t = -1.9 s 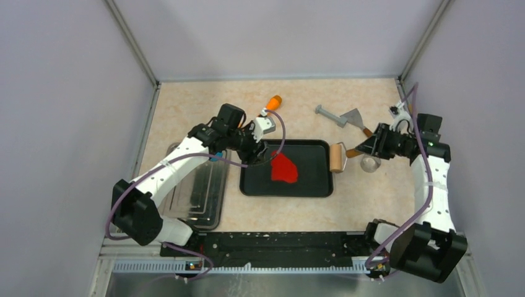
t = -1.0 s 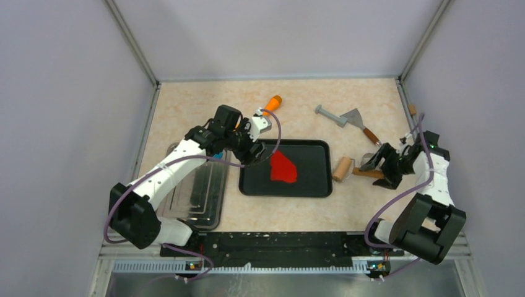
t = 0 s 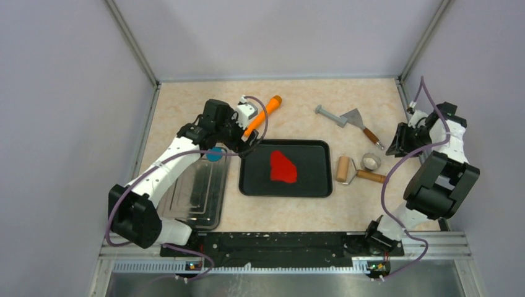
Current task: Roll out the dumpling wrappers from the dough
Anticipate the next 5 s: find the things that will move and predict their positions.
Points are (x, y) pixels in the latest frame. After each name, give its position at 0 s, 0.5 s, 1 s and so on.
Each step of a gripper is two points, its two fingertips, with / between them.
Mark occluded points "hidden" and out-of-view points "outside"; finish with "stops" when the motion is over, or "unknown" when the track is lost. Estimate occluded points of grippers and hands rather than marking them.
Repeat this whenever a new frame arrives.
metal ring cutter: (371, 162) (371, 162) (371, 162) (365, 161) (363, 160) (361, 159) (338, 155) (310, 150) (283, 145) (281, 151) (281, 157)
robot's left gripper: (238, 135)/(254, 150) (233, 137)/(250, 150) (233, 138)/(250, 148) (233, 138)/(251, 149) (234, 138)/(251, 148) (234, 139)/(251, 149) (236, 139)/(251, 146) (251, 129)/(262, 129) (273, 149)/(278, 148) (273, 154)/(276, 154) (275, 163)/(276, 162)
robot's right gripper: (387, 153)/(394, 156) (381, 160)/(386, 160) (380, 159)/(384, 160) (375, 159)/(380, 159) (366, 158)/(371, 158) (369, 160)/(372, 160) (364, 136)/(364, 136) (305, 130)/(305, 129) (288, 144)/(288, 144) (287, 149)/(288, 149) (288, 158)/(289, 157)

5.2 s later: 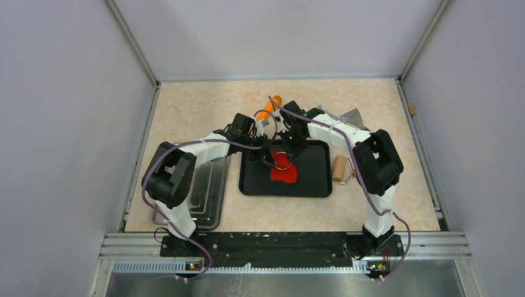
robot's left gripper: (275, 165)/(276, 165) (275, 168)/(276, 167) (275, 169)/(276, 169) (276, 170)/(276, 170) (275, 170)/(275, 170) (269, 155)/(274, 155) (273, 151)/(277, 153) (276, 156)/(279, 157) (277, 160)/(279, 161) stops
robot's right gripper: (288, 159)/(289, 159) (289, 162)/(289, 162) (289, 164)/(290, 164) (289, 165)/(290, 165) (289, 165)/(289, 164) (282, 149)/(293, 144) (294, 163)/(295, 155) (289, 178)/(287, 171) (286, 176)/(284, 170) stops

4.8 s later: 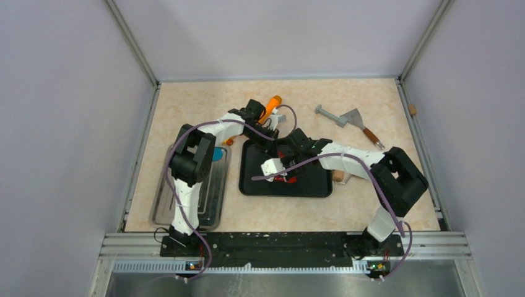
robot's left gripper: (279, 160)/(279, 160) (278, 160)/(278, 160) (279, 160)/(279, 160) (281, 159)/(281, 159) (283, 158)/(284, 158) (283, 159)/(283, 159) (282, 160)/(282, 160) (280, 160)/(280, 160) (263, 139)/(267, 140) (249, 137)/(254, 139) (242, 142)/(248, 145)
robot's right gripper: (284, 174)/(284, 174) (284, 175)/(283, 174) (280, 175)/(280, 174) (278, 175)/(278, 174) (276, 174)/(276, 174) (276, 175)/(276, 174) (279, 176)/(279, 175) (280, 176)/(280, 176) (279, 174)/(279, 173) (294, 147)/(294, 146) (343, 143)/(343, 143)

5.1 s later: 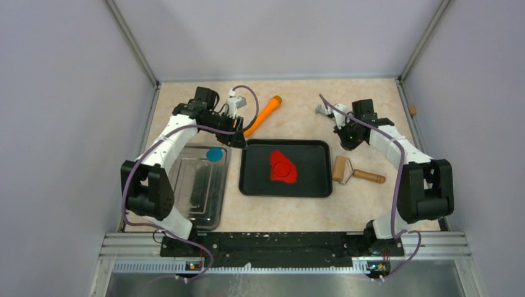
robot's left gripper: (241, 144)/(247, 147) (238, 149)/(245, 152) (228, 157)/(236, 159) (234, 161)/(240, 161) (240, 167)/(247, 166) (243, 166)/(249, 165) stops
robot's right gripper: (344, 145)/(345, 144) (331, 139)/(343, 130) (281, 145)/(294, 137) (271, 158)/(281, 150) (269, 158)/(279, 149) (272, 157)/(276, 153) (269, 157)/(270, 157) (268, 158)/(274, 150) (275, 159)/(282, 152) (269, 158)/(278, 148) (271, 157)/(277, 153)

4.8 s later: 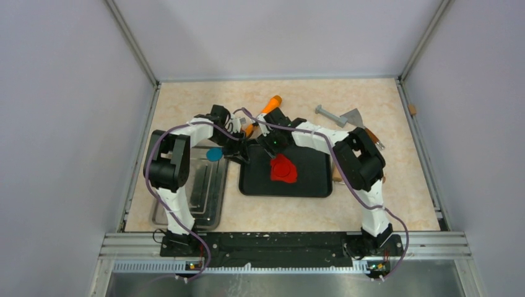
red dough sheet: (283, 168) (283, 168) (284, 171) (292, 172) (313, 170) stops
robot's left gripper: (243, 163)/(250, 162) (243, 162)/(250, 161) (244, 161)/(251, 160) (244, 161)/(251, 161) (243, 159)/(249, 159) (247, 150)/(254, 150) (277, 143)/(285, 144) (289, 143)/(297, 146) (262, 140)/(271, 142) (223, 142)/(240, 150) (184, 143)/(208, 146)
robot's right gripper: (269, 157)/(277, 150) (272, 156)/(273, 155) (277, 161)/(277, 160) (297, 173)/(297, 172) (311, 158)/(319, 152) (301, 152)/(315, 145) (310, 165)/(315, 142) (308, 169)/(315, 143) (296, 154)/(307, 147) (307, 157)/(321, 147) (329, 158)/(348, 145)

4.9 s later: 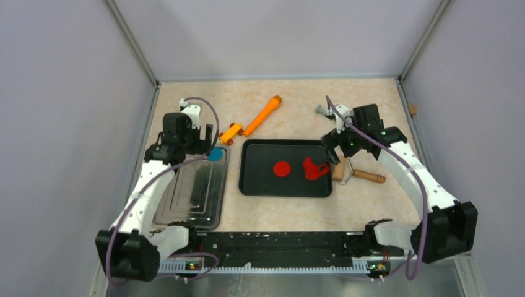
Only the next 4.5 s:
metal scraper with wooden handle: hidden (361, 126) (361, 126) (361, 126) (363, 128) (358, 114) (319, 129) (318, 153) (323, 161) (322, 161)
robot's left gripper: (184, 141)/(208, 145) (208, 145)/(225, 151) (228, 142)/(241, 149) (229, 143)/(242, 150) (228, 143)/(240, 150) (251, 133)/(263, 146) (270, 131)/(280, 136) (269, 136)/(277, 129) (261, 144)/(269, 136) (254, 140)/(262, 139)
robot's right gripper: (327, 157)/(346, 144) (354, 144)/(375, 140) (374, 143)/(388, 140) (371, 137)/(381, 134) (371, 139)/(374, 138) (378, 124)/(382, 122) (332, 140)/(334, 136) (317, 143)/(319, 140) (317, 147)/(320, 140) (335, 167)/(338, 153)

